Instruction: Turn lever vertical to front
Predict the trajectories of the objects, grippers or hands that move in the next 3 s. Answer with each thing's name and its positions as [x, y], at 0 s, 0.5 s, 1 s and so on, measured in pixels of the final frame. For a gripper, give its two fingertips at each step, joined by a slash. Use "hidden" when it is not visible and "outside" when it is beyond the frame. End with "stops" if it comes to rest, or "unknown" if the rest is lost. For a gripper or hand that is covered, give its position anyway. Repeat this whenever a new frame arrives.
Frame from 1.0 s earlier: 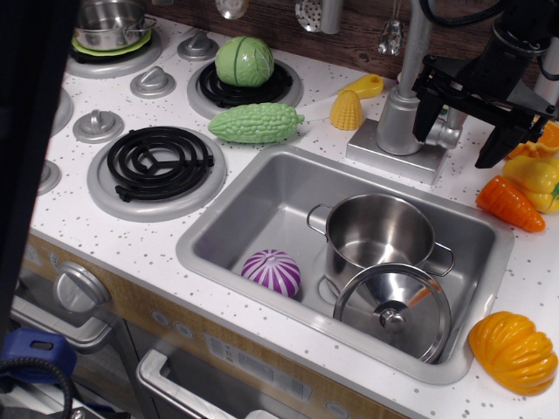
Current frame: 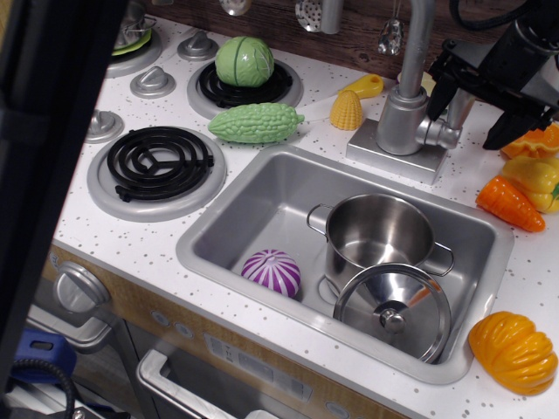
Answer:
gray faucet lever: [457, 113] [457, 113] [457, 113] [455, 118] [452, 126] [447, 142] [443, 154]
black robot gripper: [432, 119]/[487, 148] [434, 103]/[488, 131] [431, 92]/[481, 118] [437, 105]/[473, 121] [435, 127]/[467, 138] [425, 157]/[456, 168] [419, 179]/[449, 188]

